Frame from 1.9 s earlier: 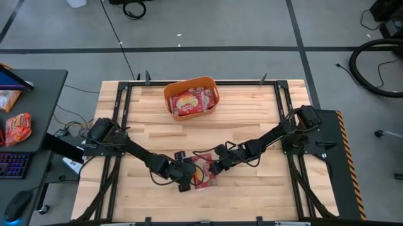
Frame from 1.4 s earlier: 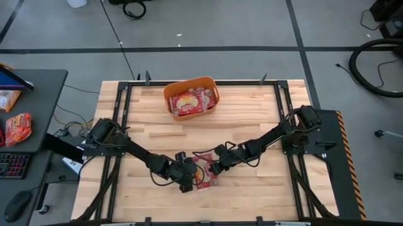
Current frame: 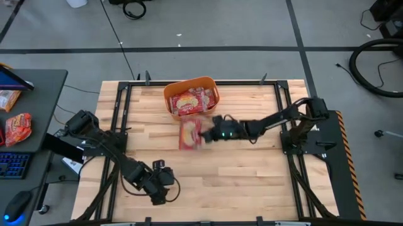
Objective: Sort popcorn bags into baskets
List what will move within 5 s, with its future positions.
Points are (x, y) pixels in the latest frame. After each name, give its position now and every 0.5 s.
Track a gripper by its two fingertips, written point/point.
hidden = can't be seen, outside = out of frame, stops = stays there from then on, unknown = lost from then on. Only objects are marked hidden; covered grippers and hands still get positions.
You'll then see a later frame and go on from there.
red popcorn bag: (190, 134) (196, 102) (188, 99) (186, 99) stops
robot's left gripper: (169, 179)/(170, 189) (171, 176)/(172, 186) (170, 175)/(171, 185) (166, 174)/(167, 184) (158, 164)/(160, 170) (158, 143)/(159, 146) (156, 135)/(156, 135) (149, 128)/(149, 128) (143, 126)/(143, 126) (143, 124)/(143, 124) (149, 126)/(149, 126)
robot's right gripper: (199, 136)/(199, 136) (201, 109)/(201, 109) (191, 103)/(191, 103) (188, 103)/(188, 107) (191, 107)/(191, 110) (174, 112)/(176, 110) (188, 116)/(190, 112) (219, 116)/(221, 111) (243, 110)/(245, 107) (246, 120)/(246, 120) (247, 131)/(247, 131)

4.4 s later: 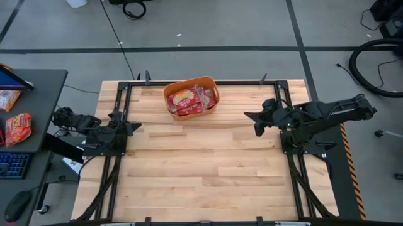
robot's left gripper: (142, 124)/(142, 124) (150, 128)/(150, 128) (148, 121)/(148, 121) (148, 119)/(148, 119) (145, 117)/(145, 118) (143, 114)/(143, 114) (143, 113)/(144, 114) (139, 108)/(139, 109) (135, 104)/(136, 105) (138, 107)/(139, 107) (142, 111)/(143, 112)
robot's right gripper: (249, 115)/(249, 115) (245, 130)/(245, 130) (250, 130)/(250, 130) (248, 130)/(248, 130) (248, 140)/(248, 139) (248, 143)/(248, 143) stops

